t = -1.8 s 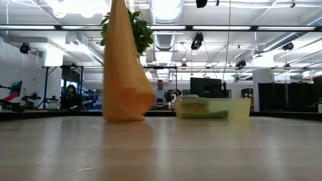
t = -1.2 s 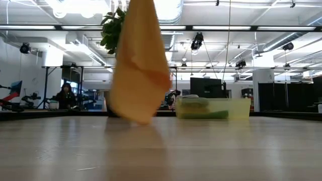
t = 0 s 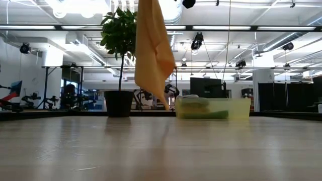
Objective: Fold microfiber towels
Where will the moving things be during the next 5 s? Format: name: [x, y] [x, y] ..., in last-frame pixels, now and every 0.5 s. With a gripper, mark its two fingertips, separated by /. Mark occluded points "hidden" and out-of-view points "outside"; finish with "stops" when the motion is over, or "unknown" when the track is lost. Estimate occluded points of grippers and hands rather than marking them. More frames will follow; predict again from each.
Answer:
orange microfiber towel: [152, 41] [151, 40] [149, 38] [149, 35] [147, 34] [156, 34] [173, 37] [184, 42] [189, 47] [176, 32] [160, 48]
robot's right gripper: outside outside outside/[150, 2] [148, 11]/[153, 14] [145, 19]/[149, 21] [152, 28]/[152, 28] [206, 3]/[206, 3] outside outside outside outside

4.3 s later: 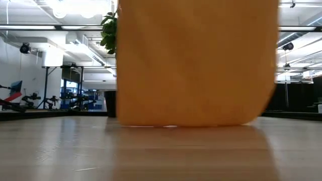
orange microfiber towel: [196, 49] [146, 5] [181, 113] [179, 129] [180, 131] [182, 130] [188, 126] [192, 124] [190, 128] stops
robot's left gripper: outside outside [115, 40]/[115, 40] [124, 96]/[124, 96] [131, 118]/[131, 118] [131, 114]/[131, 114] [126, 96]/[131, 96] [131, 91]/[137, 89] [153, 112]/[154, 112] [144, 119]/[144, 119] [143, 93]/[143, 93]
robot's right gripper: outside outside [254, 34]/[254, 34] [231, 85]/[231, 85] [219, 108]/[219, 108] [214, 104]/[214, 104] [209, 87]/[215, 90] [216, 83]/[222, 86] [213, 92]/[219, 95] [218, 86]/[223, 92] [230, 83]/[235, 91]

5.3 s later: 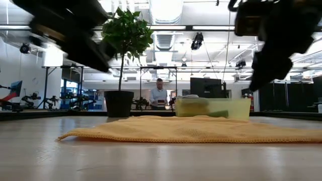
orange microfiber towel: [190, 129] [190, 129] [190, 129] [190, 129] [192, 127] [194, 113] [191, 93] [197, 99] [197, 103] [195, 111] [194, 116]
robot's left gripper: [110, 73]/[110, 73] [82, 58]/[74, 56] [106, 103]/[82, 107] [97, 135]/[76, 145] [61, 161]/[57, 164] [36, 116]/[36, 116] [59, 42]/[58, 42] [92, 72]/[92, 72] [111, 74]/[111, 74] [123, 84]/[123, 84] [129, 101]/[129, 101]
robot's right gripper: [251, 78]/[249, 89] outside/[296, 109] outside/[308, 139] outside/[306, 142] outside/[321, 143] outside outside outside [274, 68]/[274, 68] [253, 88]/[253, 88] [251, 95]/[251, 95]

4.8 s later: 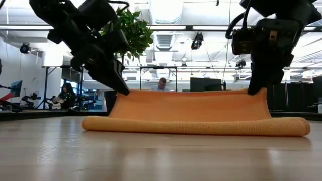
orange microfiber towel: [194, 116] [195, 118] [196, 120] [195, 123] [195, 123] [193, 124] [191, 125] [205, 133] [213, 136] [216, 136] [222, 135]
robot's left gripper: [128, 93]/[128, 93] [133, 100]/[133, 100] [140, 105]/[140, 105] [141, 102]/[142, 103] [149, 92]/[149, 92] [132, 126]/[132, 126] [116, 130]/[116, 130] [109, 137]/[109, 137] [175, 134]/[175, 134] [190, 93]/[190, 93] [182, 106]/[182, 106]
robot's right gripper: [250, 93]/[250, 94] [252, 97]/[252, 97] [247, 102]/[247, 102] [240, 102]/[242, 103] [234, 94]/[235, 95] [239, 130]/[239, 130] [240, 126]/[240, 126] [221, 122]/[221, 122] [213, 115]/[213, 115] [220, 66]/[220, 66] [235, 134]/[235, 134]

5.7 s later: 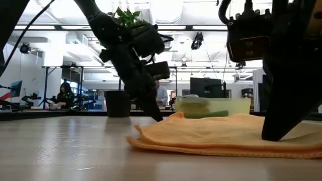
robot's left gripper: [157, 126]/[157, 126] [151, 93]/[151, 93] [140, 70]/[126, 70] [175, 83]/[144, 90] [145, 133]/[108, 151] [163, 126]/[130, 144] [146, 154]/[134, 160] [142, 157]/[141, 157] stops
robot's right gripper: [267, 138]/[267, 138] [239, 78]/[239, 78] [260, 86]/[260, 86] [275, 85]/[275, 85] [292, 83]/[292, 83] [296, 80]/[296, 80] [309, 77]/[309, 77] outside outside outside outside

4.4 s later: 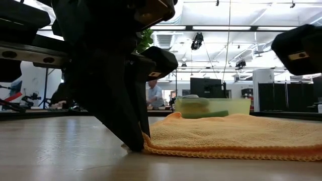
orange microfiber towel: [234, 136] [234, 136] [234, 136] [233, 124] [233, 84] [239, 91] [240, 105] [239, 113] [238, 117] [236, 120] [233, 121]
robot's left gripper: [142, 157]/[141, 157] [142, 157]/[142, 157] [138, 160]/[138, 160] [145, 117]/[145, 117] [111, 13]/[111, 13] [150, 52]/[150, 52] [170, 65]/[170, 65] [174, 78]/[174, 78] [180, 88]/[180, 88] [181, 94]/[181, 94] [177, 102]/[177, 102]
robot's right gripper: outside outside outside outside outside outside outside [306, 87]/[306, 87] [285, 96]/[285, 96] [279, 102]/[279, 102] [274, 109]/[274, 109]

